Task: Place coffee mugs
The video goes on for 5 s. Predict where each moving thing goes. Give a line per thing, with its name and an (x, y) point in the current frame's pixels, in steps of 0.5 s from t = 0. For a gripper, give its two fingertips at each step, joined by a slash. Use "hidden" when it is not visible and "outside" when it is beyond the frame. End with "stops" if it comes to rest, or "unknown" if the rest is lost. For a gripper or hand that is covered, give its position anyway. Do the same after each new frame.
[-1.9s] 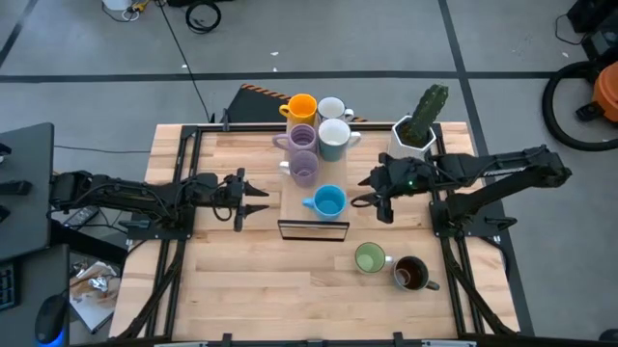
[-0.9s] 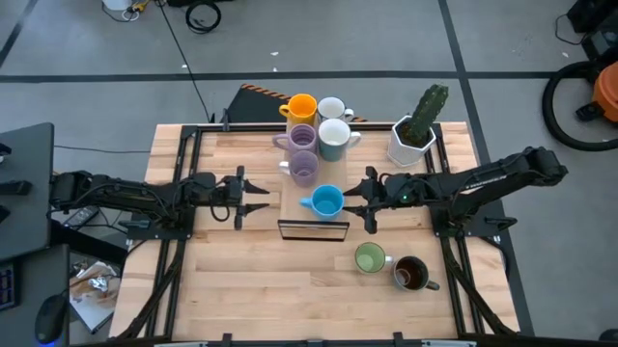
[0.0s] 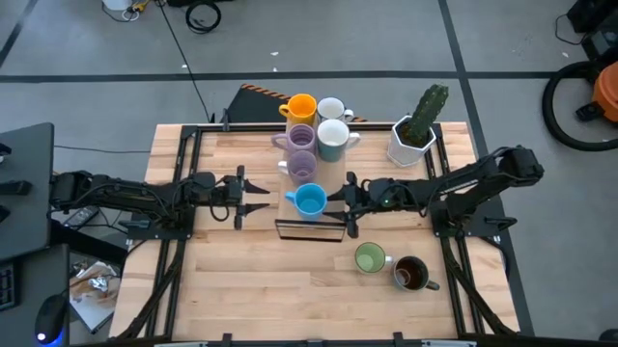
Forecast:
robot's left gripper: (270, 193)/(270, 204) (271, 194)/(270, 205) (278, 196)/(277, 207) (283, 195)/(283, 206) (281, 186)/(283, 197) (282, 175)/(285, 185) (284, 179)/(286, 190) (284, 184)/(285, 194) (281, 188)/(282, 199) (283, 188)/(281, 203) (287, 192)/(283, 209)
robot's right gripper: (323, 211)/(323, 199) (328, 206)/(329, 194) (326, 202)/(327, 191) (320, 206)/(321, 195) (320, 208)/(321, 197) (320, 198)/(322, 187) (318, 200)/(320, 188) (319, 197)/(321, 186) (322, 206)/(323, 194) stops

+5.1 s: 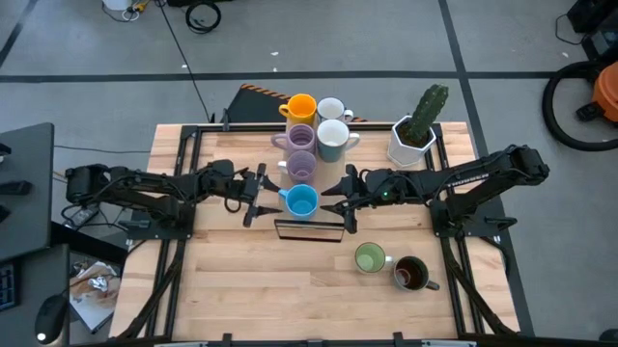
robot's left gripper: (287, 193)/(283, 210) (286, 200)/(281, 217) (278, 199)/(274, 216) (269, 195)/(266, 212) (263, 194)/(260, 211) (263, 194)/(260, 210) stops
robot's right gripper: (320, 206)/(321, 195) (316, 208)/(317, 197) (312, 209)/(313, 197) (321, 205)/(323, 193) (365, 205)/(366, 194) (375, 198)/(378, 187) (375, 209)/(376, 198) (367, 231)/(368, 220) (368, 249)/(368, 238) (367, 252)/(367, 242) (364, 250)/(365, 244)

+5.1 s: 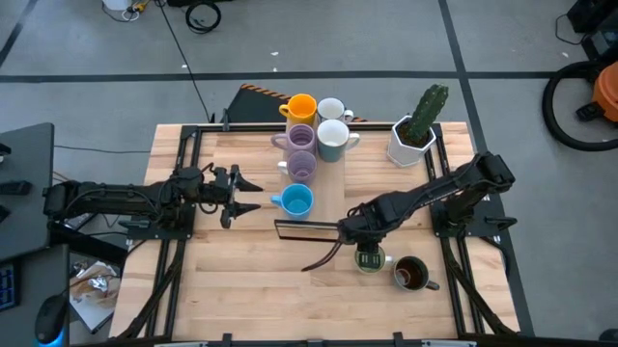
light green mug: (371, 258) (366, 258) (366, 258) (374, 247) (380, 228) (374, 190) (360, 180) (345, 177) (336, 174) stops
robot's right gripper: (365, 250)/(365, 244) (364, 248)/(364, 245) (365, 247)/(365, 247) (372, 241)/(372, 241) (377, 221)/(377, 221) (371, 178)/(371, 178) (357, 163)/(357, 162) (339, 164)/(339, 163) (334, 159)/(334, 159) (330, 159)/(330, 158) (329, 160)/(329, 158)

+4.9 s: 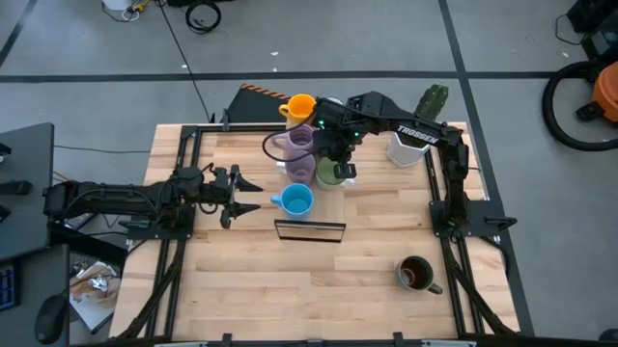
dark gray mug: (415, 274) (415, 274) (415, 274) (415, 274) (415, 274) (415, 274) (415, 274) (415, 274) (415, 274) (415, 274) (406, 256)
robot's right gripper: (329, 160)/(329, 158) (331, 161)/(331, 159) (330, 160)/(330, 158) (327, 159)/(327, 157) (328, 158)/(328, 156) (341, 169)/(341, 164) (362, 188)/(363, 177) (394, 240)/(396, 230) (408, 259)/(409, 248) (411, 264)/(411, 253) (407, 255)/(407, 254)

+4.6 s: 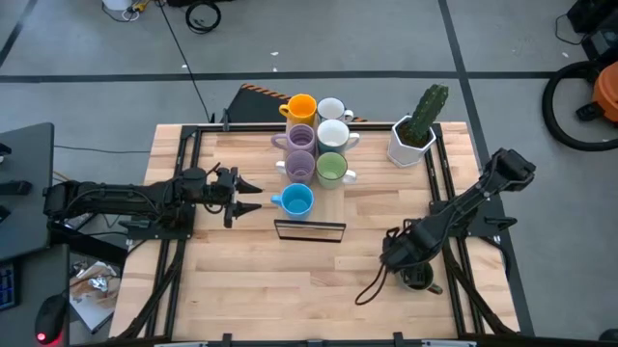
dark gray mug: (415, 274) (404, 251) (393, 229) (379, 219) (364, 212) (350, 205) (340, 204) (338, 204) (335, 205) (340, 204) (343, 205)
robot's right gripper: (411, 264)/(411, 255) (403, 253)/(403, 251) (391, 218)/(391, 216) (367, 200)/(367, 198) (356, 189)/(355, 187) (342, 188)/(341, 186) (332, 194)/(331, 193) (329, 194)/(328, 192) (328, 194)/(326, 191) (330, 195)/(329, 193) (336, 194)/(336, 192)

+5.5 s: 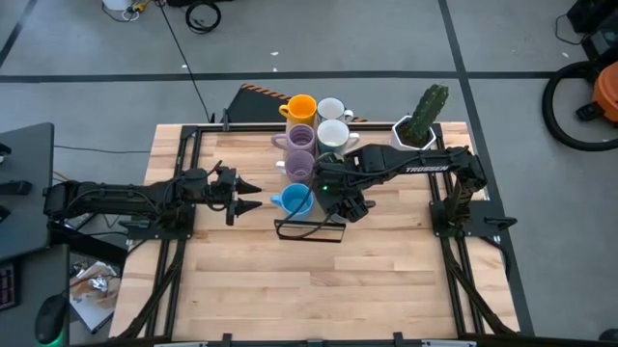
robot's left gripper: (262, 191)/(262, 203) (262, 192)/(262, 205) (262, 192)/(262, 205) (262, 192)/(262, 205) (259, 188)/(258, 203) (254, 182)/(254, 198) (252, 189)/(251, 204) (247, 190)/(246, 204) (240, 184)/(241, 199) stops
robot's right gripper: (332, 197)/(330, 193) (326, 200)/(321, 192) (321, 201)/(315, 191) (316, 196)/(310, 186) (329, 187)/(324, 175) (362, 180)/(362, 168) (376, 180)/(377, 169) (375, 180)/(377, 171) (380, 171)/(382, 164) (379, 177)/(380, 171) (378, 178)/(380, 172)

